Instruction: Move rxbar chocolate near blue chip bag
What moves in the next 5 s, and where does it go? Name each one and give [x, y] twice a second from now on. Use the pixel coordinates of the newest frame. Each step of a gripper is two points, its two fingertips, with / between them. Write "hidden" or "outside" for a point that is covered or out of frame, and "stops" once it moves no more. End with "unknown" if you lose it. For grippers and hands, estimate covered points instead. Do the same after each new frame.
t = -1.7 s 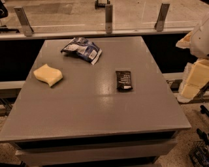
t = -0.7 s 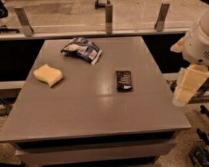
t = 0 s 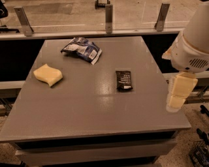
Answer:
robot gripper with yellow fingers: [172, 110]/[163, 57] [163, 113]/[153, 62] [154, 116]/[144, 67] [147, 116]/[137, 68] [143, 112]/[132, 67] [140, 105]/[130, 67] [138, 93]/[133, 74] [137, 84]/[135, 80] [137, 82]/[136, 80] [143, 80]/[141, 79] [159, 76]/[157, 75]

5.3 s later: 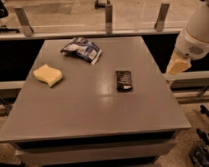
robot gripper with yellow fingers: [170, 74]/[168, 72] [170, 84]/[167, 60] [169, 91]/[166, 49] [165, 95]/[161, 52] [161, 101]/[155, 56] [155, 108]/[147, 62] [147, 111]/[138, 66] [142, 110]/[133, 66] [141, 111]/[131, 67] [135, 112]/[123, 69] [130, 106]/[120, 73]

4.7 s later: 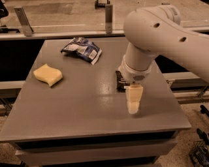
robot gripper with yellow fingers: [133, 112]/[120, 69] [128, 103]/[119, 75] [124, 94]/[119, 82] [120, 88]/[119, 86] [120, 88]/[119, 85] [120, 87]/[119, 85] [121, 87]/[119, 85] [123, 90]/[119, 80] [127, 97]/[116, 69] [128, 100]/[114, 65] [126, 97]/[117, 75]

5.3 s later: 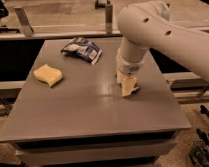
black rxbar chocolate bar: [129, 82] [130, 77] [133, 65] [134, 62] stops
robot gripper with yellow fingers: [126, 95]/[120, 82] [125, 93]/[121, 83] [122, 86]/[121, 84] [119, 86]/[118, 84] [115, 86]/[113, 84] [118, 83]/[117, 81] [121, 80]/[120, 79] [131, 82]/[124, 63] [138, 83]/[126, 51] [143, 81]/[128, 41] [143, 72]/[130, 35]

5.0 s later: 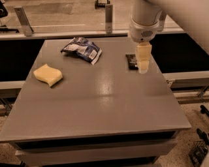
robot gripper with yellow fingers: [143, 72]/[130, 35] [144, 69]/[136, 33] [146, 66]/[140, 34] [146, 63]/[143, 36] [147, 61]/[145, 38] [148, 55]/[146, 46] [149, 51]/[147, 49] [149, 54]/[148, 53] [148, 58]/[146, 56] [143, 60]/[141, 58] [138, 61]/[137, 59]

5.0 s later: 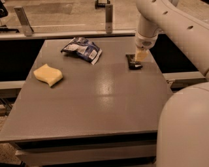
robot gripper with yellow fingers: [138, 61]/[137, 59] [137, 61]/[136, 60] [136, 62]/[135, 60] [135, 61]/[134, 59] [132, 58]/[131, 56] [129, 48]/[127, 46] [133, 38]/[131, 37] [142, 40]/[141, 38] [149, 48]/[148, 34] [152, 56]/[151, 32] [151, 58]/[150, 40]

